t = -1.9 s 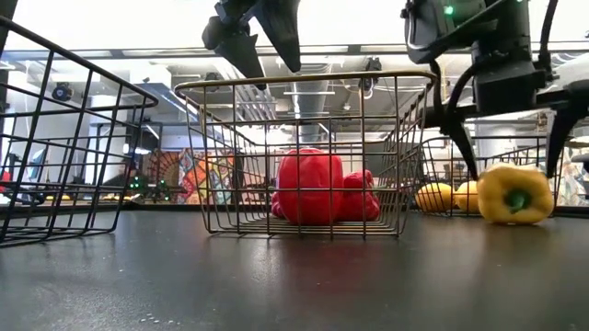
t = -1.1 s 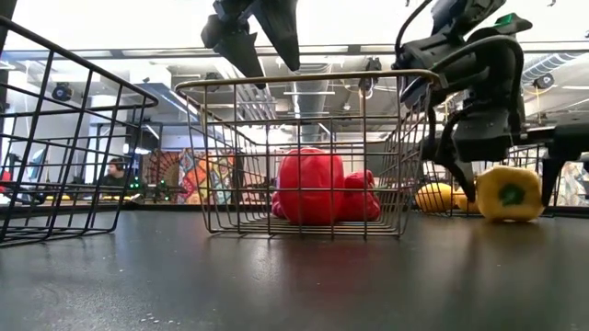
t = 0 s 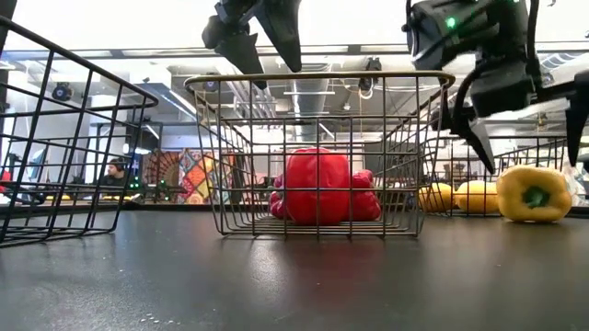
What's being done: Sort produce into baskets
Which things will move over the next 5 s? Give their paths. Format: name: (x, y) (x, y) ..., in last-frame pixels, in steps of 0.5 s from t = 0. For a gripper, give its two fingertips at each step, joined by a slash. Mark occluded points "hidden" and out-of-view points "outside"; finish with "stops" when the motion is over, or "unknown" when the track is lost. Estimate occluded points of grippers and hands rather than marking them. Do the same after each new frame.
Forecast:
yellow bell pepper: (534, 194) (534, 194) (545, 193) (556, 192) (550, 164) (562, 120) (535, 97) (428, 130) (321, 164) (248, 185) (262, 183)
left gripper: (263, 89)/(297, 72) (262, 89)/(296, 73) (263, 90)/(297, 73) (263, 90)/(298, 73) (262, 87)/(294, 69) (254, 63)/(276, 46) (246, 18)/(267, 0) outside outside outside outside
right gripper: (492, 173)/(572, 166) (503, 165)/(584, 157) (512, 183)/(586, 179) (521, 202)/(587, 200) (512, 182)/(585, 179) (512, 145)/(587, 131) (471, 120)/(558, 92) (362, 136)/(404, 114) (254, 151)/(251, 136) (191, 154)/(167, 139) (262, 115)/(265, 76)

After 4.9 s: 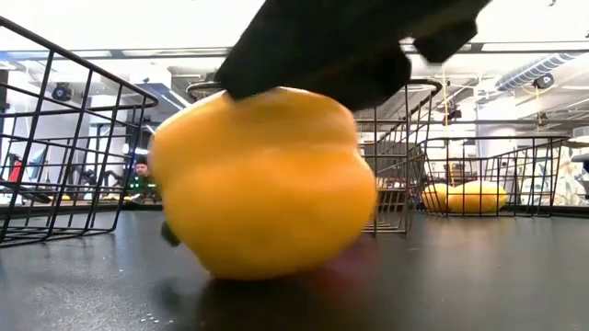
yellow bell pepper: (262, 183) (261, 183) (273, 185) (269, 184) (285, 187) (291, 155) (237, 30) (131, 15) (22, 58) (15, 107) (8, 156)
gold wire basket: (312, 156) (312, 156) (312, 156) (312, 156) (312, 156) (309, 156) (298, 156) stops
left gripper: outside outside (263, 24)/(269, 2) (282, 92)/(281, 38) (270, 143)/(306, 158) (272, 129)/(308, 139) (247, 32)/(265, 28) outside (29, 37)/(11, 20) (67, 34)/(39, 12) (105, 31)/(66, 5)
right gripper: (235, 124)/(226, 92) (374, 78)/(419, 14) (431, 93)/(512, 45) (440, 101)/(519, 74) (458, 99)/(549, 57) (458, 95)/(544, 46) (421, 74)/(489, 19) (391, 68)/(445, 5) (396, 70)/(451, 5) outside outside

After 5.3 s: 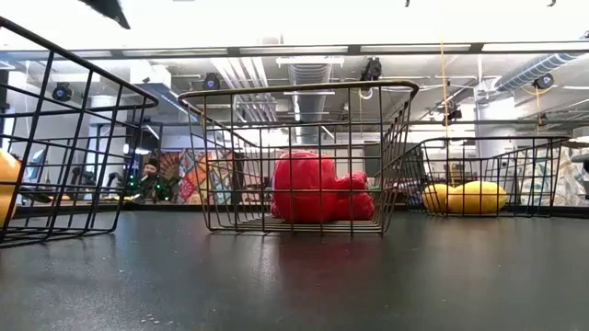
yellow bell pepper: hidden hidden hidden hidden (470, 63) (342, 96) (291, 176) (279, 172) (269, 169) stops
gold wire basket: (298, 156) (298, 156) (298, 156) (298, 156) (298, 156) (281, 157) (275, 156) stops
left gripper: (128, 28)/(83, 0) outside (141, 2)/(101, 0) outside outside outside outside outside outside outside outside
right gripper: outside outside outside outside (428, 74)/(455, 48) (318, 99)/(300, 78) (253, 193)/(219, 208) (279, 185)/(238, 172) (299, 179)/(253, 143) outside outside

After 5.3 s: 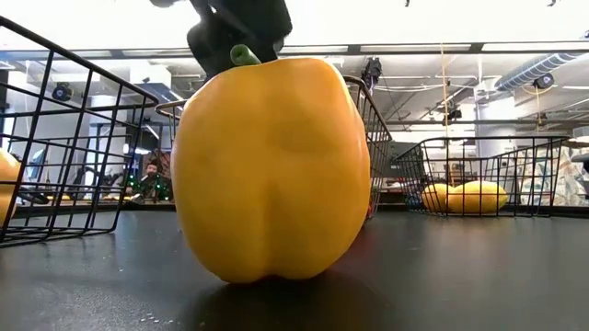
yellow bell pepper: (271, 169) (277, 174) (271, 176) (254, 152) (231, 89) (168, 23) (74, 5) hidden hidden hidden hidden
left gripper: (253, 106)/(281, 39) (259, 119)/(295, 95) (258, 133)/(294, 126) (244, 123)/(276, 119) (222, 63)/(244, 51) outside outside outside outside outside outside

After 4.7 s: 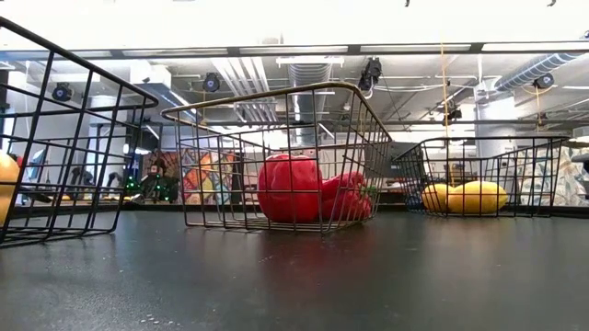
left gripper: outside outside outside outside (196, 35)/(128, 7) (179, 58)/(124, 31) (163, 81)/(120, 55) (157, 94)/(129, 77) (158, 101)/(147, 98) stops
right gripper: outside outside outside outside (493, 18)/(520, 3) (495, 41)/(518, 17) (498, 63)/(516, 32) (489, 77)/(500, 54) (472, 85)/(475, 81) stops

